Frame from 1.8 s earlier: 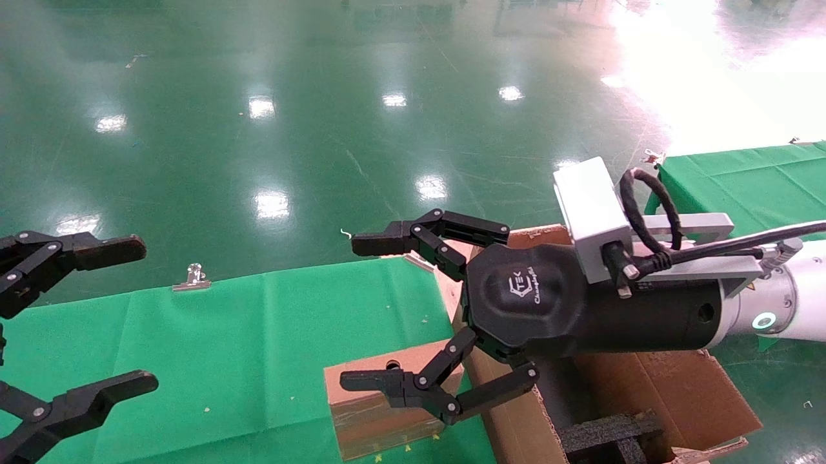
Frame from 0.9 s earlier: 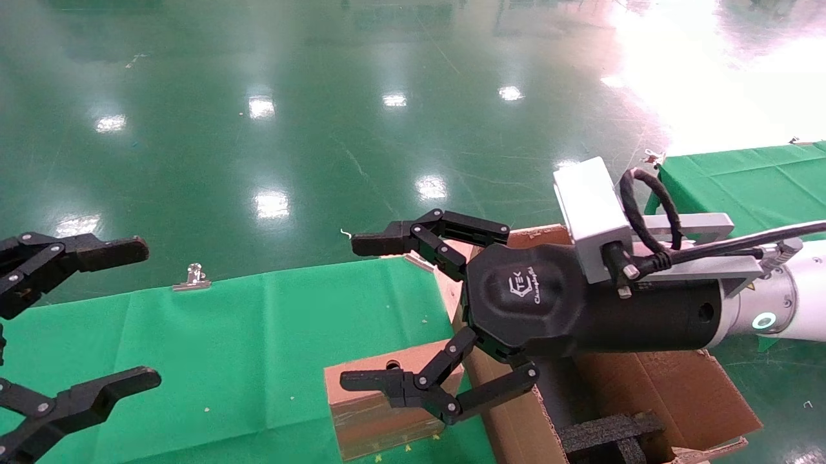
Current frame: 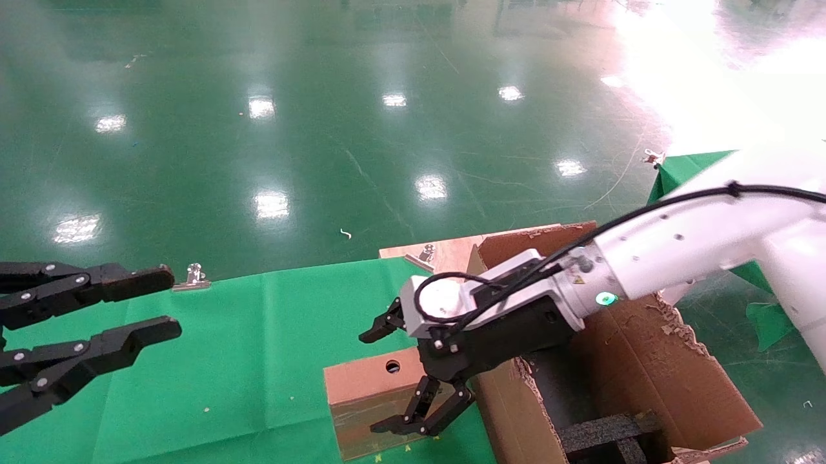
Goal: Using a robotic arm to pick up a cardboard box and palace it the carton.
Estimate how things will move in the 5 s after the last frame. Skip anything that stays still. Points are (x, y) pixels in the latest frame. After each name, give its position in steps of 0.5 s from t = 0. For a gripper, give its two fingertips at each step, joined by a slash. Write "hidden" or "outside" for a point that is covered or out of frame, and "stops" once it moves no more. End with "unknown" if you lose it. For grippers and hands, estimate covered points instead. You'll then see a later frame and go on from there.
small brown cardboard box: (392, 401) (392, 401) (392, 401) (392, 401) (394, 405) (396, 409) (376, 293) (406, 222) (532, 231) (622, 267) (646, 292)
robot's left gripper: (105, 338)/(98, 281) (109, 315)/(107, 300) (109, 310)/(108, 304) (109, 317)/(106, 298) (104, 341)/(96, 279) (89, 369)/(77, 263) (82, 379)/(69, 258) stops
robot's right gripper: (375, 412)/(365, 342) (399, 405)/(381, 345) (411, 407)/(387, 351) (412, 412)/(386, 357) (407, 409)/(386, 363) (398, 398)/(386, 371) (378, 298)/(369, 277) (396, 209)/(387, 186) (536, 205)/(531, 183) (622, 244)/(622, 225) (648, 266)/(658, 254)

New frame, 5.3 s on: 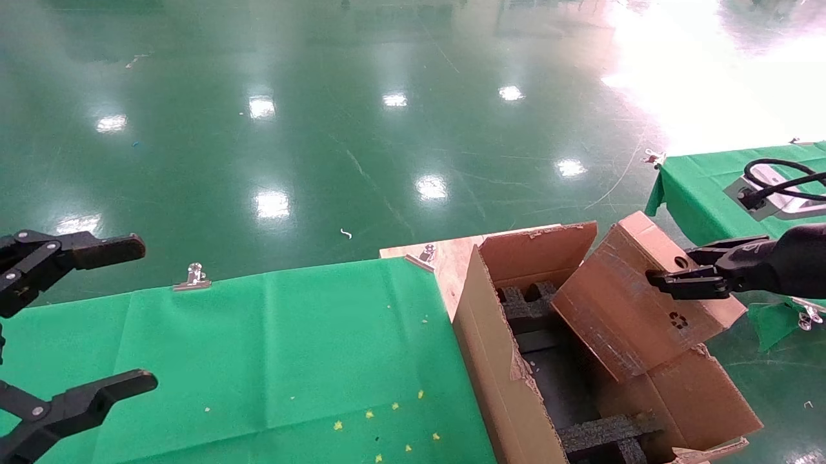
small brown cardboard box: (648, 296) (651, 305) (655, 314) (658, 322) (660, 328) (655, 335) (644, 343) (637, 348) (631, 353) (626, 359) (622, 362)
robot's right gripper: (653, 269)/(664, 260) (653, 268)/(664, 259) (660, 281)/(673, 274) (662, 294)/(676, 288) (662, 302)/(677, 297) (657, 311)/(671, 307) (643, 318)/(656, 314) (633, 328)/(645, 323) (623, 339)/(634, 334) (619, 349)/(630, 344) (614, 355)/(625, 350)

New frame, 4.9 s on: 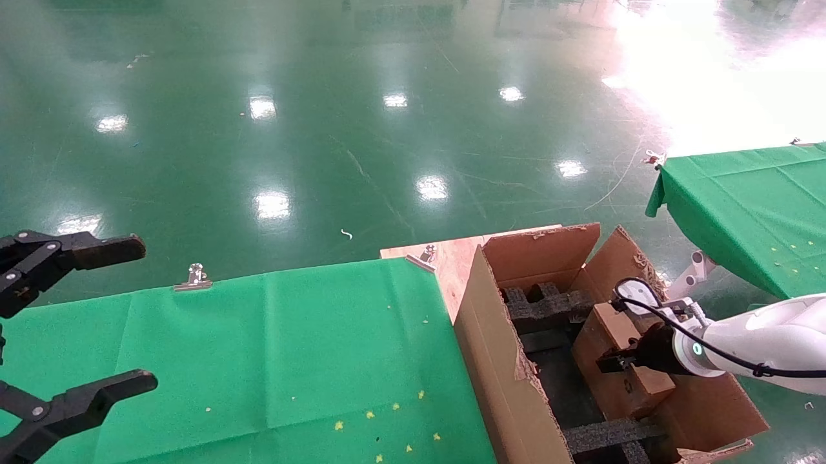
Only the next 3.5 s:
small brown cardboard box: (622, 362) (621, 363) (621, 365) (599, 370) stops
robot's right gripper: (615, 355)/(625, 350) (613, 355)/(623, 350) (611, 355)/(625, 348) (605, 347)/(631, 334) (572, 272)/(609, 255) (500, 194)/(541, 178) (472, 192)/(513, 177) (424, 234)/(461, 212)

